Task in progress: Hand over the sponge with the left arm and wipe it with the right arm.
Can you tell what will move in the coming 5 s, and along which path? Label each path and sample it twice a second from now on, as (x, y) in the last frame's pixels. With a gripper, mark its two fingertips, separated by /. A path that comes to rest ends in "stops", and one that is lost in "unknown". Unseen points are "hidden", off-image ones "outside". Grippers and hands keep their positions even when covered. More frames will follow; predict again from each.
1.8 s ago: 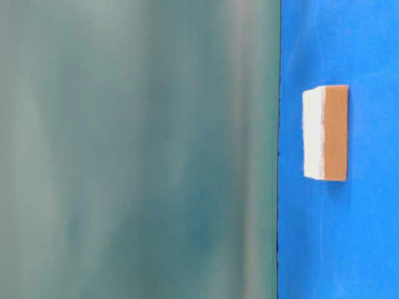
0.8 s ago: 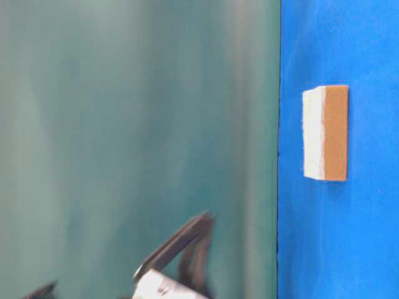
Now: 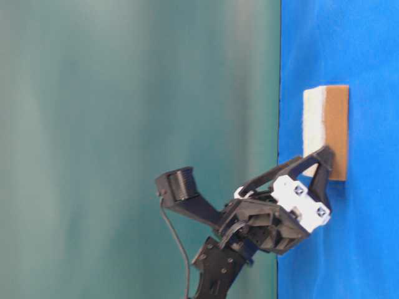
orange and white sponge: (325, 133) (326, 133) (313, 145) (253, 149) (257, 156) (257, 157) (258, 158) (262, 160) (267, 162) (273, 165) (272, 165)
left gripper: (332, 149)/(303, 157) (337, 148)/(313, 153) (314, 161)/(301, 163) (254, 170)/(248, 170) (259, 180)/(254, 179) stops
right gripper: outside outside outside outside outside (171, 73)/(180, 65) (200, 100)/(205, 91) (248, 145)/(248, 132) (264, 149)/(261, 137) (279, 154)/(274, 145) (277, 152)/(272, 147)

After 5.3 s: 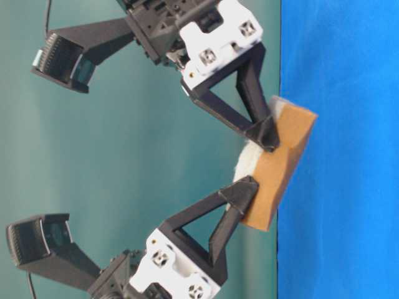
orange and white sponge: (270, 163) (269, 132) (323, 131) (381, 133) (357, 130) (332, 128) (362, 140) (398, 138) (364, 130) (349, 128) (398, 137)
left gripper: (257, 180)/(251, 178) (226, 246)/(215, 235) (210, 265)/(200, 255) (196, 280)/(186, 273) (196, 280)/(186, 273) (196, 280)/(186, 273) (196, 280)/(186, 273) (197, 281)/(187, 273) (199, 282)/(189, 274) (201, 283)/(191, 275) (203, 283)/(192, 275)
right gripper: (274, 149)/(269, 145) (273, 116)/(268, 113) (330, 116)/(324, 113) (389, 118)/(384, 115) (362, 118)/(357, 116) (335, 118)/(330, 116) (370, 125)/(366, 123) (398, 120)/(398, 117) (366, 117)/(364, 115) (351, 116)/(348, 114) (398, 118)/(398, 116)

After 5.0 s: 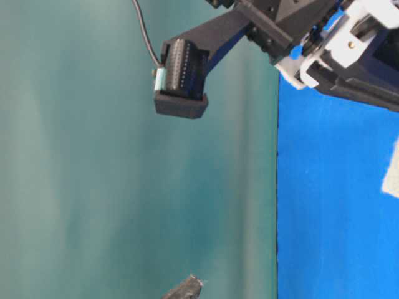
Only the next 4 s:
orange and white sponge: (398, 137) (376, 137) (354, 138) (355, 138) (352, 138) (357, 135) stops
right gripper: (398, 118)/(398, 116) (379, 122)/(376, 120) (358, 126)/(353, 124) (360, 127)/(354, 125) (346, 124)/(320, 123) (229, 100)/(214, 103) (214, 80)/(204, 81) (150, 19)/(154, 12) outside

